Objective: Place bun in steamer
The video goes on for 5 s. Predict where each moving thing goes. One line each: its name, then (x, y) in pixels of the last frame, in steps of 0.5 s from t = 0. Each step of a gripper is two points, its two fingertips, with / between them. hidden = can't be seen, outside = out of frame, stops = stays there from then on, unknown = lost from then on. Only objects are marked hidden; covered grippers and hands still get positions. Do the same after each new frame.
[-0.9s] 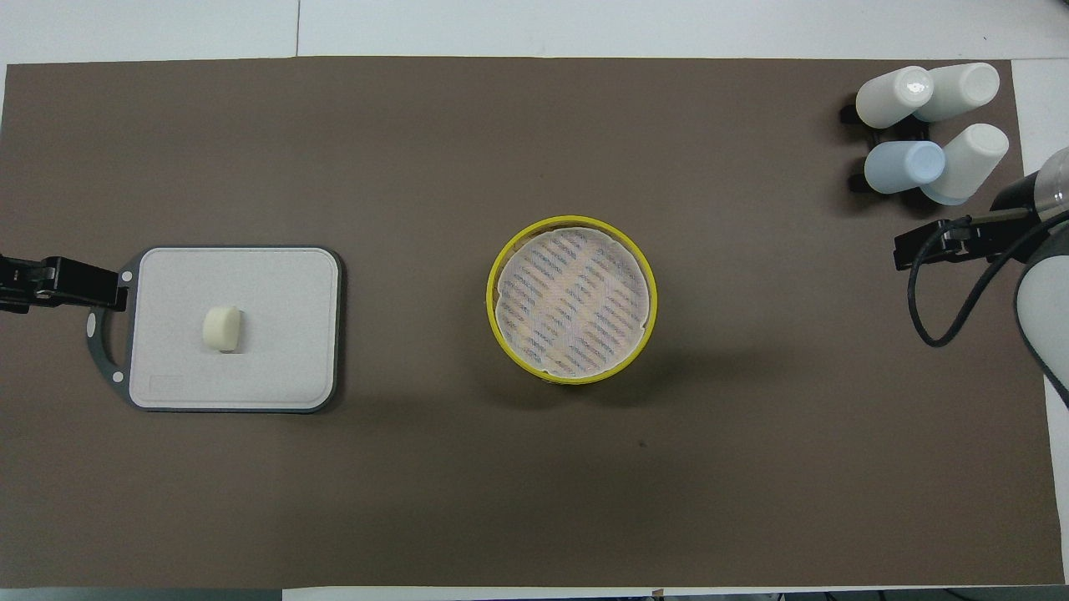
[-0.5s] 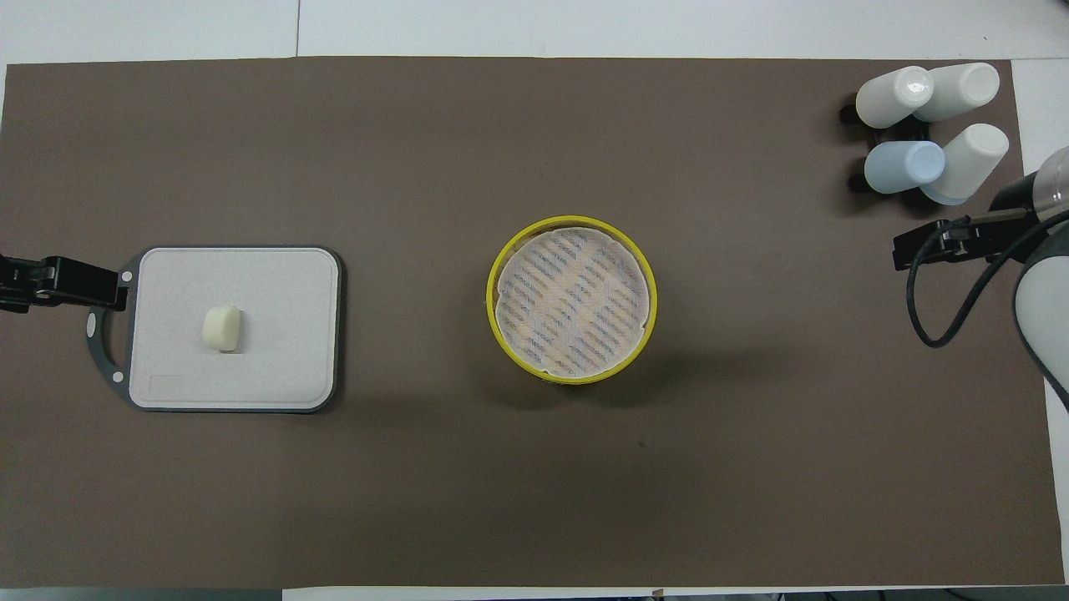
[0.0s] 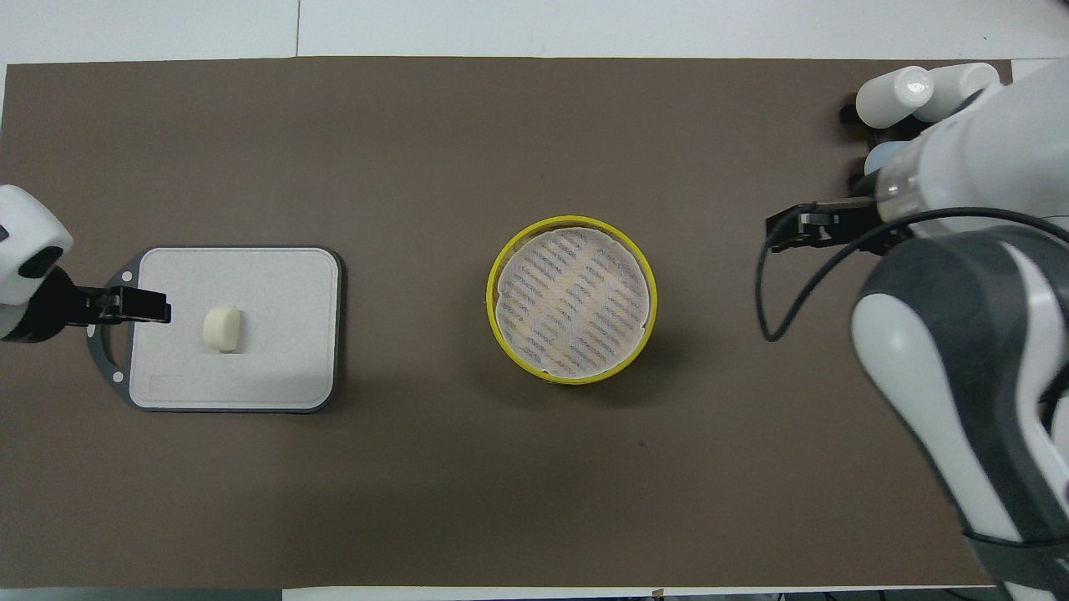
white bun: (222, 329) (222, 329) (222, 328) (209, 314) (190, 280) (311, 251) hidden hidden (548, 302) hidden hidden
yellow-rimmed woven steamer lid: (571, 299) (571, 299) (571, 299) (571, 299) (607, 271) (768, 194) (917, 155) (926, 164) (853, 189) (704, 245) (607, 289)
robot's left gripper: (164, 313)/(87, 317) (241, 335)/(180, 336) (247, 330)/(198, 327) (232, 325)/(213, 324) (178, 277)/(156, 279) (330, 242)/(307, 248) (530, 276)/(512, 281) (558, 298)/(536, 304) (562, 285)/(504, 307) (300, 263)/(225, 287) (137, 302)/(51, 311)
robot's right gripper: (853, 241)/(773, 243) (587, 285)/(516, 282) (522, 295)/(458, 291) (509, 299)/(468, 295) (503, 285)/(497, 285) (688, 175)/(680, 176) (851, 153)/(843, 154) (848, 165)/(841, 165) (791, 176)/(784, 176) (607, 231)/(601, 230) (517, 279)/(511, 278)

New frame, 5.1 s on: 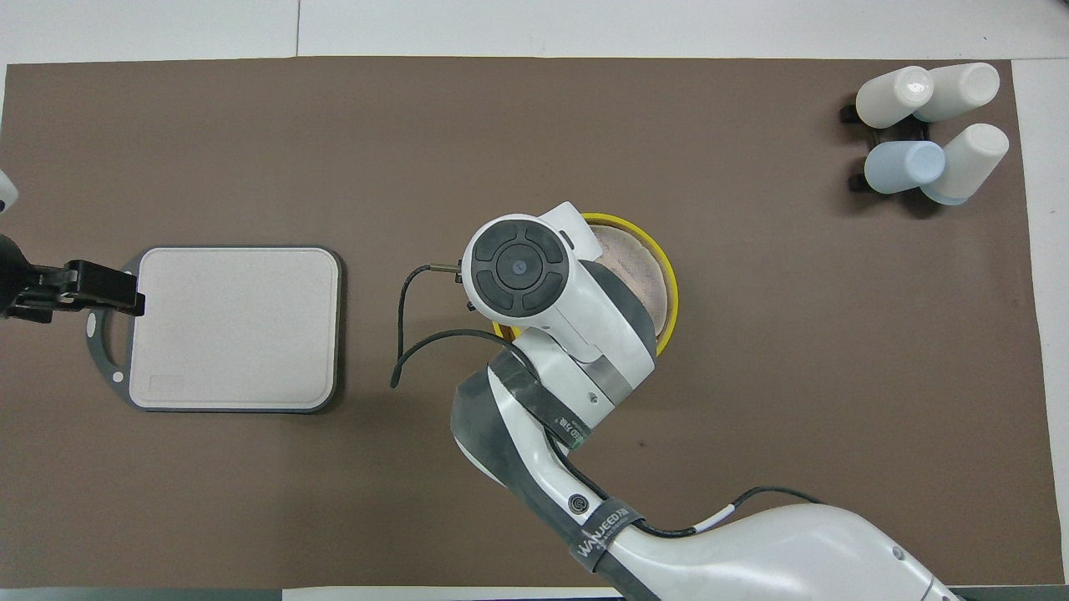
yellow-rimmed woven steamer lid: (593, 297) (566, 308) (572, 302) stops
robot's left gripper: (137, 306)/(51, 314) (129, 294)/(41, 302) (129, 273)/(39, 280) (133, 278)/(43, 283) (128, 280)/(38, 282) stops
robot's right gripper: (513, 282)/(507, 281) (486, 299)/(480, 298) (496, 281)/(490, 280) (498, 275)/(492, 274) (494, 277)/(488, 276) (493, 277)/(487, 276) (536, 265)/(490, 259) (819, 176)/(732, 188) (987, 226)/(899, 231) (990, 237)/(903, 239) (995, 235)/(908, 237)

